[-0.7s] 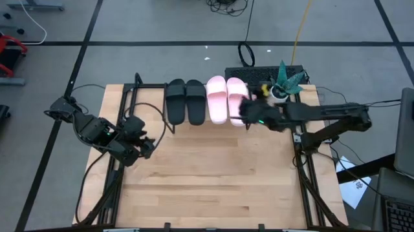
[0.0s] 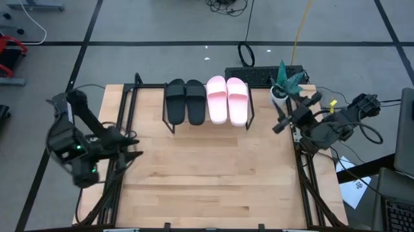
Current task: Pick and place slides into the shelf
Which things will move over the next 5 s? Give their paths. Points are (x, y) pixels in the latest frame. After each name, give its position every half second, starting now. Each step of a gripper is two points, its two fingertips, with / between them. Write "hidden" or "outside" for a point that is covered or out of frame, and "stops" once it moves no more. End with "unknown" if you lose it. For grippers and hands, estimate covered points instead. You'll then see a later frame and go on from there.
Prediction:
robot's left gripper: (141, 142)/(145, 152) (151, 155)/(154, 164) (150, 132)/(155, 138) (149, 128)/(152, 136) (157, 136)/(161, 143) (160, 131)/(164, 138) (152, 125)/(155, 132) (158, 130)/(161, 137) (157, 125)/(161, 133) stops
robot's right gripper: (273, 99)/(284, 90) (249, 129)/(254, 121) (250, 113)/(255, 105) (269, 115)/(272, 109) (260, 119)/(263, 114) (261, 117)/(265, 112) (265, 115)/(269, 110) (265, 116)/(269, 110) (267, 115)/(273, 110) (264, 113)/(269, 109) (265, 108)/(270, 104)

